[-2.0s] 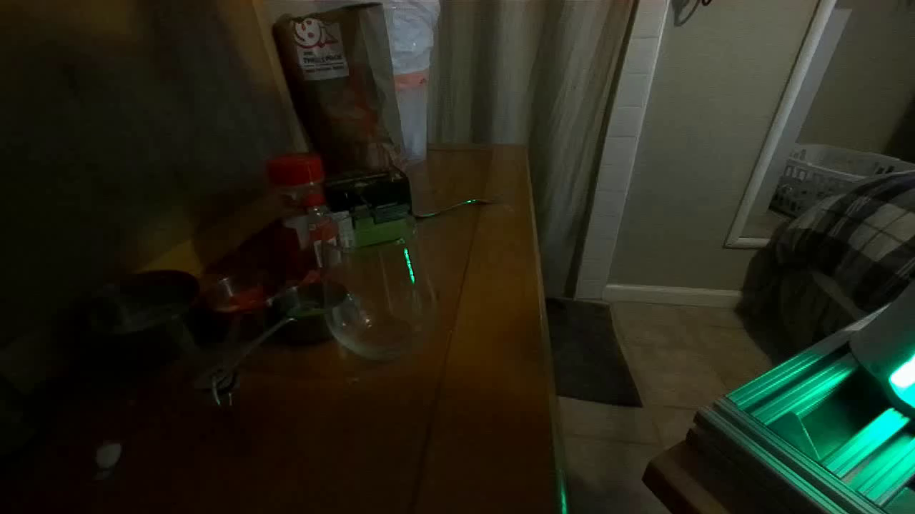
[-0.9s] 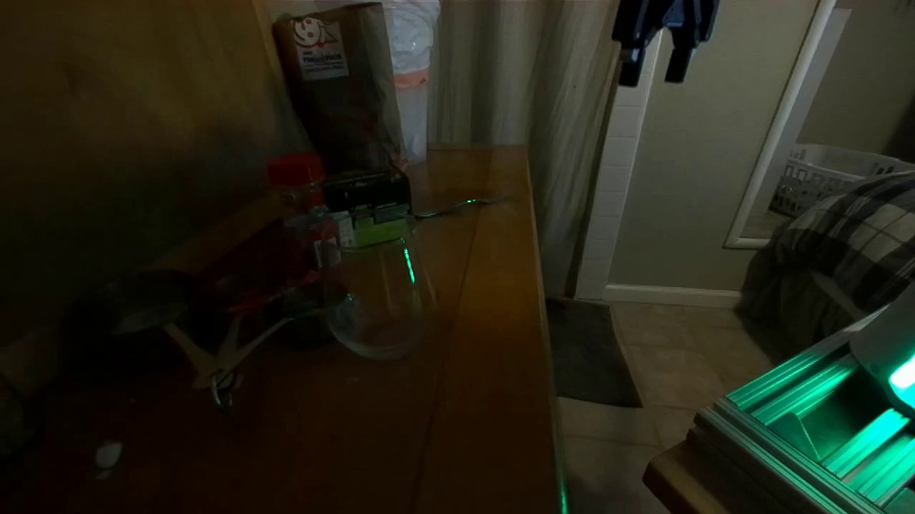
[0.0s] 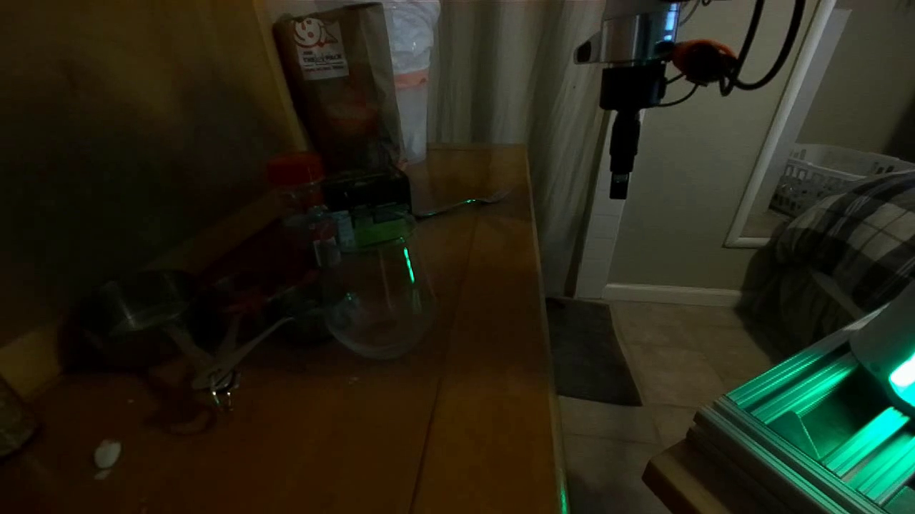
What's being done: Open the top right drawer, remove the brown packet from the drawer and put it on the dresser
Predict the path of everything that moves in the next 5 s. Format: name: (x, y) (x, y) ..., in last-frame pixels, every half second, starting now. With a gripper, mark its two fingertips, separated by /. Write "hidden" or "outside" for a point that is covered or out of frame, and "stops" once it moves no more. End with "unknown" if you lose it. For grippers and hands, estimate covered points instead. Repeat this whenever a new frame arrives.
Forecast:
gripper: (619, 181)/(617, 198) (617, 185)/(616, 202) (582, 189)/(582, 207) (570, 181)/(573, 192) (585, 221)/(593, 231) (570, 251)/(572, 262) (564, 255)/(565, 264) (567, 265)/(566, 270) (547, 275)/(547, 276) (536, 275)/(534, 276) (529, 287)/(527, 288)

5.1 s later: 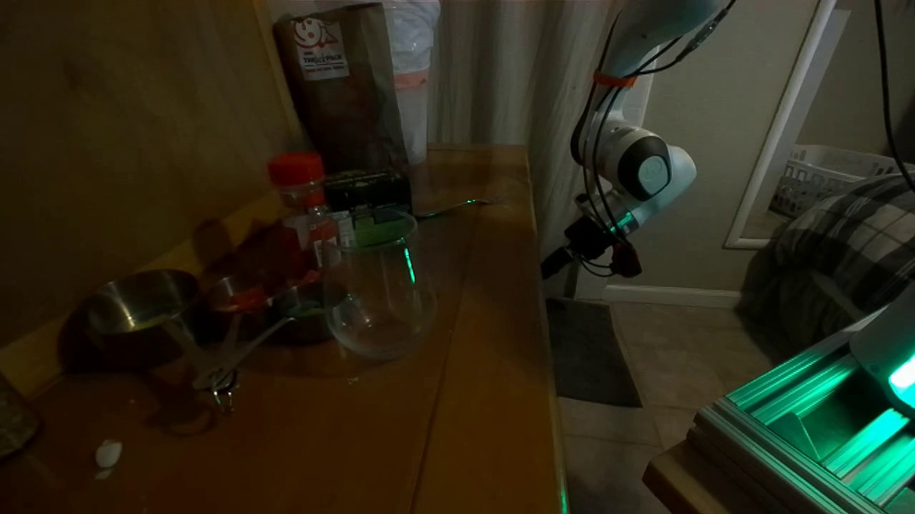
gripper: (529, 287)/(527, 289) (528, 286)/(526, 288) (527, 288)/(526, 289) (536, 287)/(534, 290) (564, 288)/(562, 291) (587, 281)/(585, 284) (627, 258)/(623, 264) (610, 249)/(608, 258) (589, 254)/(591, 262) (576, 268)/(580, 276) (566, 277)/(572, 287)

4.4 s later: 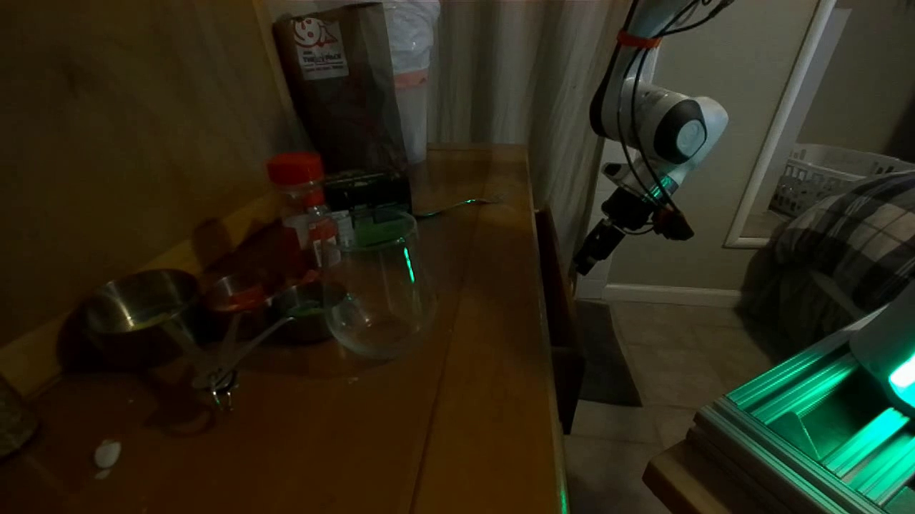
wooden drawer: (539, 317) (539, 317) (539, 317) (539, 317) (540, 317) (548, 317) (563, 318) (582, 320) stops
gripper: (578, 265)/(582, 274) (568, 276)/(574, 286) (564, 289)/(570, 296) (565, 293)/(570, 298) (565, 292)/(570, 298) (573, 292)/(578, 298) (590, 293)/(595, 298) (610, 294)/(615, 299) (622, 265)/(630, 280) (613, 239)/(621, 260) (623, 228)/(633, 253)

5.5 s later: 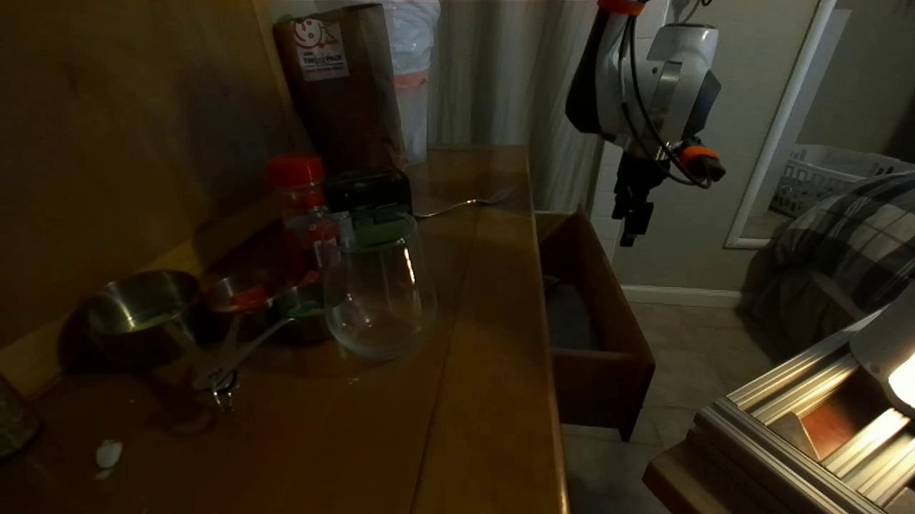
brown packet: (543, 286) (543, 286) (543, 286) (543, 286) (543, 286) (543, 286) (543, 286) (543, 284) (543, 274) (555, 242) (575, 217)
gripper: (617, 218)/(625, 244) (607, 211)/(616, 236) (582, 218)/(593, 243) (560, 224)/(571, 246) (551, 248)/(561, 270) (551, 266)/(561, 288) (549, 280)/(555, 294) (550, 286)/(552, 289) (550, 278)/(550, 278) (565, 243)/(565, 243) (594, 217)/(594, 217)

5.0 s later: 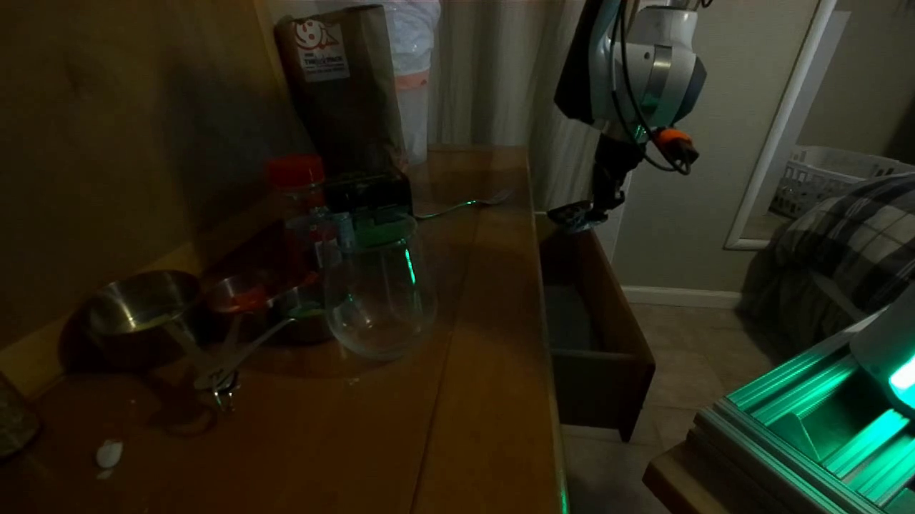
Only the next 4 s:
brown packet: (575, 217) (580, 186) (554, 153) (523, 135) (503, 139) (494, 159) (491, 168) stops
gripper: (594, 217)/(594, 217) (600, 188)/(600, 188) (575, 158)/(575, 158) (535, 137)/(535, 137) (517, 146)/(517, 147) (512, 157)/(513, 164) (528, 143)/(533, 161) (555, 118)/(560, 136) (573, 86)/(575, 98)

